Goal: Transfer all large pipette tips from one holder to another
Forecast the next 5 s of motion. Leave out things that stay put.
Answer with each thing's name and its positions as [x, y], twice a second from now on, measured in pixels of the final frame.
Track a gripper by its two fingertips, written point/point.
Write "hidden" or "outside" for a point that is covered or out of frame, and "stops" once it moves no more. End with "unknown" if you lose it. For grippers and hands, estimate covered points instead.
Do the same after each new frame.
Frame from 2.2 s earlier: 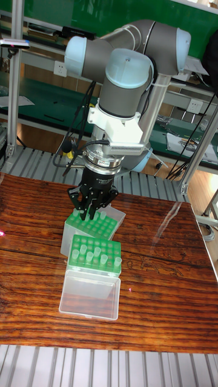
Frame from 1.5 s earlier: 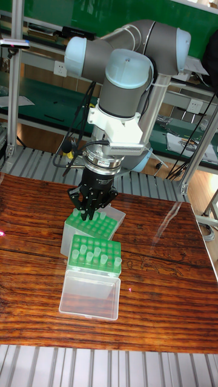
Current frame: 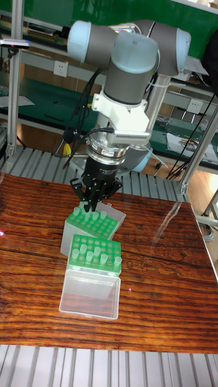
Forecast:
translucent large pipette tip: [86, 223] [88, 217] [90, 209] [93, 203] [100, 205] [108, 206] [114, 209] [115, 218] [116, 227] [116, 231] [116, 231]
black two-finger gripper: [87, 212]/[93, 211] [89, 204]/[96, 204] [91, 195]/[99, 194] [95, 187]/[102, 187] [102, 187]/[109, 187] [108, 187]/[116, 187] [114, 189]/[122, 189] [116, 198]/[124, 197] [117, 206]/[125, 206] [117, 210]/[126, 210] [117, 211]/[125, 210]

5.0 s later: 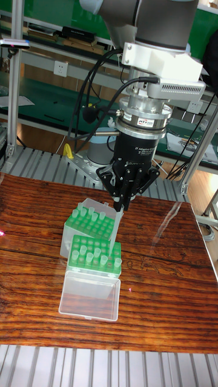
translucent large pipette tip: [116, 231] [116, 232] [116, 234] [115, 236] [114, 241] [112, 246] [110, 261] [108, 269] stops
black two-finger gripper: [117, 211]/[125, 210] [117, 212]/[125, 212] [117, 213]/[125, 213] [117, 214]/[126, 214] [116, 214]/[126, 214] [115, 215]/[127, 214] [115, 215]/[127, 214] [108, 213]/[120, 211] [97, 208]/[109, 207] [85, 204]/[97, 202] [78, 200]/[90, 200]

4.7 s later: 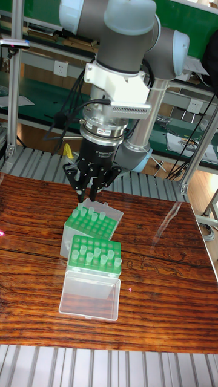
black two-finger gripper: [80, 202]/[92, 201] [77, 200]/[89, 199] [74, 198]/[86, 197] [73, 199]/[85, 199] [81, 208]/[93, 208] [93, 208]/[103, 208] [105, 206]/[113, 206] [100, 211]/[108, 211] [95, 216]/[103, 216] [94, 217]/[102, 217] [93, 217]/[101, 218]

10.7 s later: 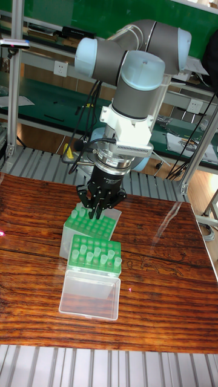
translucent large pipette tip: [90, 229] [90, 226] [90, 222] [90, 219] [91, 213] [92, 209] [94, 200] [97, 192] [101, 186] [102, 182] [94, 189]
black two-finger gripper: [91, 218]/[97, 219] [90, 215]/[97, 215] [90, 211]/[97, 211] [90, 207]/[98, 207] [92, 200]/[99, 201] [93, 195]/[100, 196] [95, 185]/[103, 186] [98, 175]/[105, 176] [101, 167]/[109, 168] [102, 162]/[111, 163] [95, 169]/[103, 170]

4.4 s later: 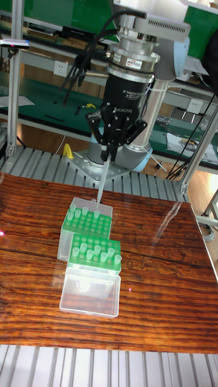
translucent large pipette tip: [104, 180] [95, 188] [88, 197] [84, 207] [84, 212] [83, 217] [83, 217] stops
black two-finger gripper: [104, 161]/[112, 162] [96, 168]/[105, 168] [89, 177]/[98, 177] [85, 186]/[94, 187] [85, 193]/[93, 194] [84, 199]/[93, 199] [84, 199]/[92, 199] [84, 199]/[92, 199] [83, 199]/[91, 199] stops

